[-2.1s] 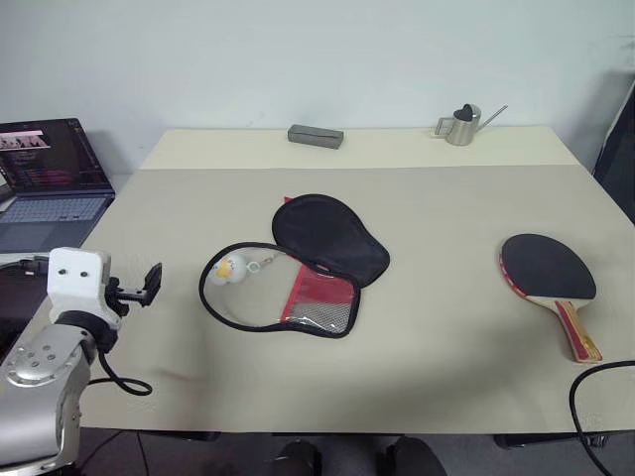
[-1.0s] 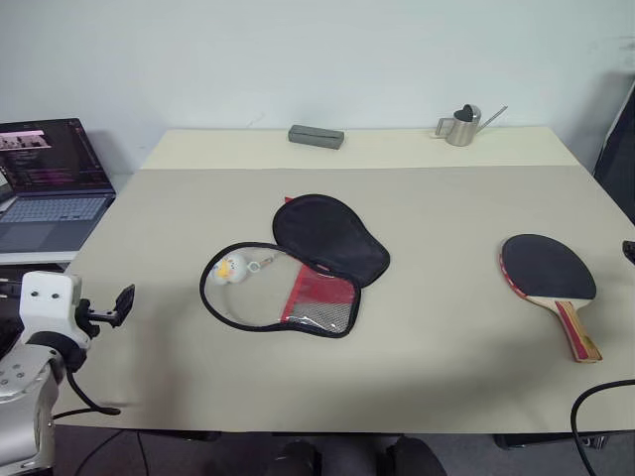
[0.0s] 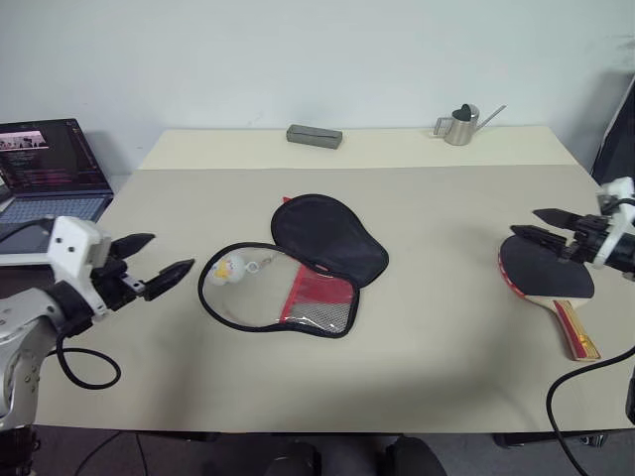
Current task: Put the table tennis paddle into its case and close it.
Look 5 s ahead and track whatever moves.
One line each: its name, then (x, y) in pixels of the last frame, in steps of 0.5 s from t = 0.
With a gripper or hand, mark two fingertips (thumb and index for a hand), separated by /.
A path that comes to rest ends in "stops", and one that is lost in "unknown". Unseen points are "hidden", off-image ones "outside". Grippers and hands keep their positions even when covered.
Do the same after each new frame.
black and red paddle case: (300, 266) (297, 266) (293, 266) (290, 265) (285, 266) (299, 257) (313, 248) (325, 247) (325, 260) (331, 265) (333, 265)
table tennis paddle: (552, 284) (549, 283) (544, 280) (540, 277) (534, 274) stops
white plush zipper charm: (228, 269) (225, 270) (222, 270) (218, 270) (213, 272) (232, 258) (250, 244) (266, 234) (271, 232) stops
left gripper: (156, 235)/(195, 260) (207, 231)/(236, 259) (218, 229)/(244, 259) (218, 226)/(244, 256) (218, 224)/(244, 255) (227, 227)/(252, 257) (236, 229)/(261, 259) (249, 233)/(272, 263) (265, 236)/(284, 268) stops
right gripper: (510, 227)/(532, 211) (426, 226)/(437, 201) (382, 242)/(398, 223) (352, 238)/(373, 222) (343, 245)/(365, 231) (360, 242)/(375, 232) (378, 239)/(385, 233) (391, 243)/(394, 240) (389, 262)/(392, 258) (399, 265)/(402, 261) (380, 257)/(400, 252)

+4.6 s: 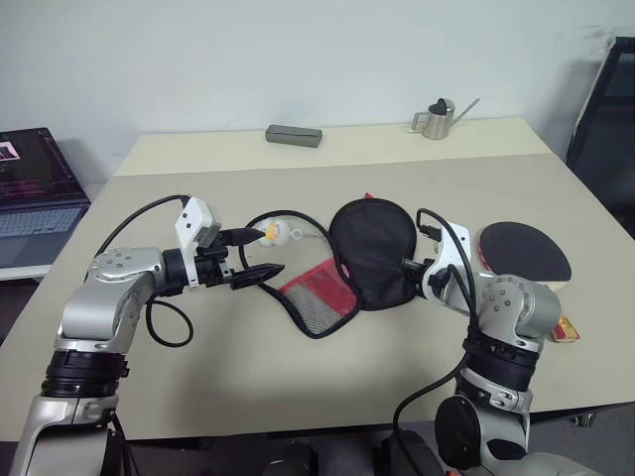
black and red paddle case: (332, 265) (334, 265) (336, 265) (340, 264) (343, 264) (346, 264) stops
table tennis paddle: (530, 271) (530, 271) (532, 272) (536, 274) (541, 277) (542, 277) (543, 277) (544, 277) (534, 264) (492, 249) (402, 229)
white plush zipper charm: (272, 232) (272, 232) (274, 232) (279, 231) (284, 230) hidden hidden hidden hidden hidden (290, 229)
left gripper: (267, 234)/(285, 266) (266, 233)/(284, 266) (270, 235)/(287, 269) (281, 240)/(297, 276) (293, 245)/(306, 284) (321, 236)/(331, 280) (348, 226)/(357, 274) (375, 215)/(384, 269) (353, 223)/(362, 269) (320, 228)/(332, 268) (281, 226)/(296, 265)
right gripper: (401, 265)/(404, 260) (374, 255)/(399, 251) (378, 250)/(417, 246) (428, 252)/(469, 248) (477, 253)/(522, 251) (499, 282)/(545, 278) (514, 298)/(559, 293) (529, 314)/(573, 307) (531, 299)/(557, 294) (498, 282)/(514, 277) (412, 260)/(426, 255)

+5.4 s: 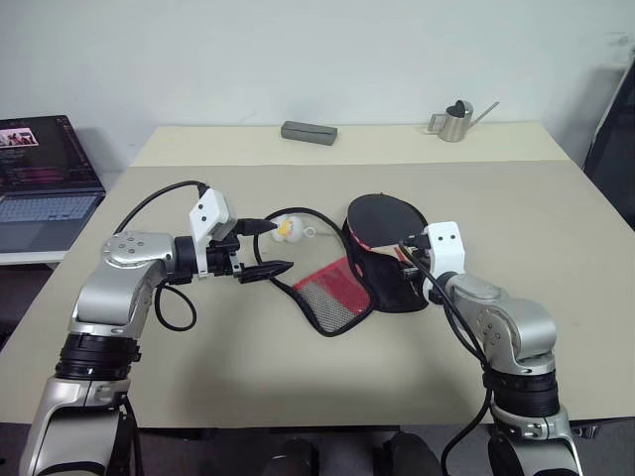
black and red paddle case: (345, 264) (341, 264) (340, 264) (340, 264) (341, 264) (341, 264) (341, 264) (342, 264) (344, 264) (349, 261) (363, 253)
left gripper: (278, 226)/(294, 264) (278, 226)/(294, 264) (276, 228)/(293, 266) (276, 230)/(292, 267) (282, 234)/(294, 273) (284, 236)/(296, 276) (276, 236)/(290, 274) (244, 242)/(265, 271) (236, 253)/(259, 278) (253, 238)/(277, 261) (307, 215)/(330, 242)
right gripper: (401, 264)/(415, 259) (387, 267)/(408, 261) (398, 262)/(423, 254) (415, 275)/(429, 267) (423, 289)/(429, 282) (419, 294)/(424, 287) (411, 289)/(415, 282) (418, 256)/(421, 248) (436, 238)/(438, 228) (438, 237)/(439, 227) (444, 237)/(446, 227)

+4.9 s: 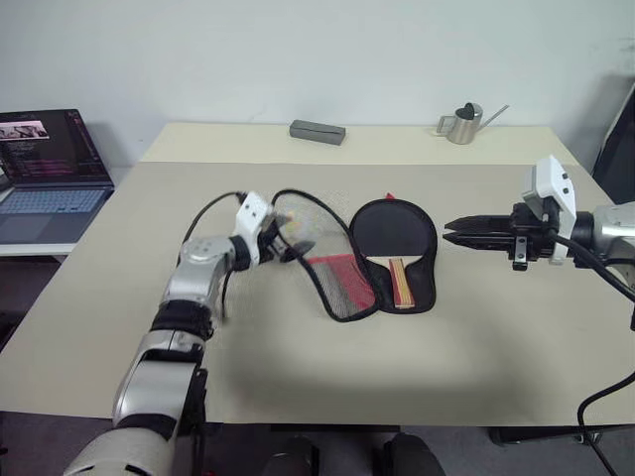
black and red paddle case: (356, 255) (391, 248) (390, 250) (390, 251) (389, 251) (383, 250) (378, 250) (376, 248) (376, 263) (376, 287) (375, 312)
table tennis paddle: (394, 246) (391, 246) (390, 246) (390, 246) (388, 246) (382, 245) (377, 245) (376, 245) (376, 258) (375, 279) (374, 302)
white plush zipper charm: (294, 226) hidden hidden (292, 226) (289, 226) (283, 227) (278, 228) (277, 228) (283, 229) (294, 232) (304, 239)
left gripper: (291, 218)/(315, 244) (371, 204)/(391, 236) (360, 206)/(377, 239) (331, 225)/(343, 261) (306, 218)/(317, 257) (303, 217)/(317, 254) (303, 216)/(316, 254) (293, 238)/(305, 275) (287, 274)/(293, 317) (286, 305)/(286, 355) (287, 326)/(283, 381)
right gripper: (443, 236)/(444, 226) (449, 240)/(450, 230) (442, 248)/(455, 231) (425, 246)/(449, 236) (414, 256)/(442, 251) (404, 259)/(432, 252) (395, 261)/(419, 253) (394, 262)/(404, 256) (393, 277)/(400, 272) (392, 304)/(399, 298) (395, 329)/(402, 323)

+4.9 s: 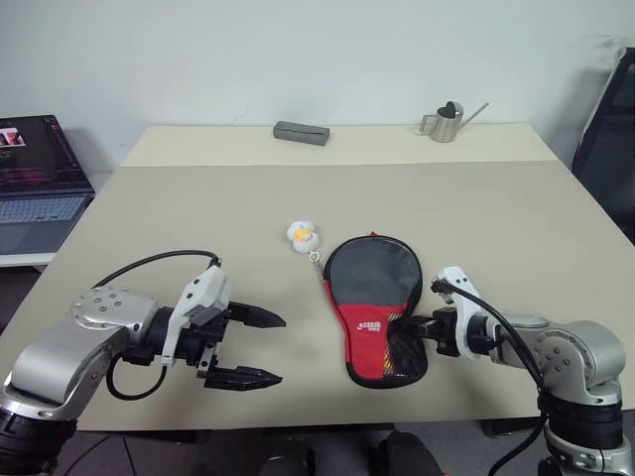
black and red paddle case: (375, 308) (375, 326) (374, 331) stops
table tennis paddle: (374, 298) (374, 314) (373, 319) stops
white plush zipper charm: (304, 237) (306, 246) (307, 248) (310, 248) stops
left gripper: (287, 324)/(283, 379) (289, 335)/(283, 392) (290, 340)/(283, 398) (292, 337)/(287, 394) (295, 320)/(296, 372) (279, 285)/(293, 325) (264, 257)/(285, 291) (271, 236)/(293, 266) (292, 225)/(315, 249) (307, 239)/(328, 259) (314, 247)/(326, 260)
right gripper: (395, 325)/(402, 319) (396, 343)/(403, 338) (394, 349)/(401, 343) (402, 349)/(417, 342) (402, 316)/(425, 298) (383, 299)/(406, 267) (355, 304)/(373, 271) (345, 308)/(362, 276) (343, 307)/(360, 275) stops

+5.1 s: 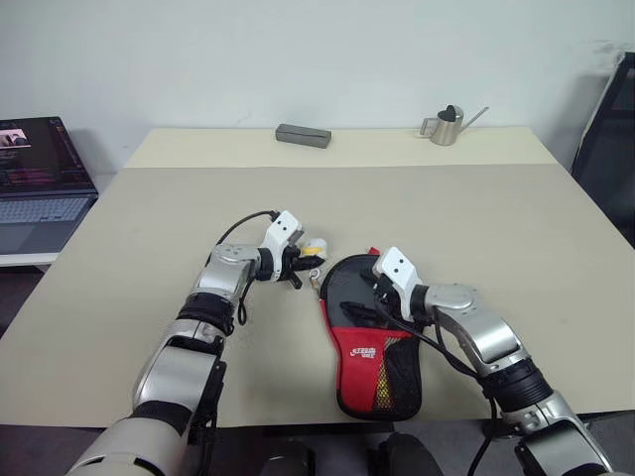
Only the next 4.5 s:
black and red paddle case: (374, 333) (373, 333) (372, 334) (374, 335) (375, 337) (378, 339) (381, 341) (384, 343) (382, 343) (379, 341)
table tennis paddle: (374, 321) (373, 321) (372, 322) (374, 323) (375, 325) (378, 327) (382, 329) (385, 331) (383, 331) (380, 330)
white plush zipper charm: (313, 252) (323, 240) (327, 237) (329, 233) (339, 228) (353, 225) (364, 224) hidden (389, 249) (386, 244)
left gripper: (316, 248)/(325, 260) (326, 237)/(335, 249) (329, 234)/(338, 245) (331, 230)/(340, 241) (340, 225)/(348, 236) (352, 222)/(360, 233) (363, 220)/(371, 230) (375, 217)/(382, 226) (390, 245)/(397, 255) (375, 235)/(390, 257)
right gripper: (339, 304)/(358, 273) (336, 305)/(356, 274) (330, 306)/(352, 276) (331, 308)/(353, 279) (333, 311)/(356, 281) (335, 315)/(360, 286) (340, 324)/(367, 295) (345, 327)/(373, 298) (344, 327)/(373, 298) (341, 324)/(370, 295)
human hand: outside outside outside outside outside outside (5, 195)/(17, 197) (59, 180)/(70, 192) (52, 247)/(88, 276) outside

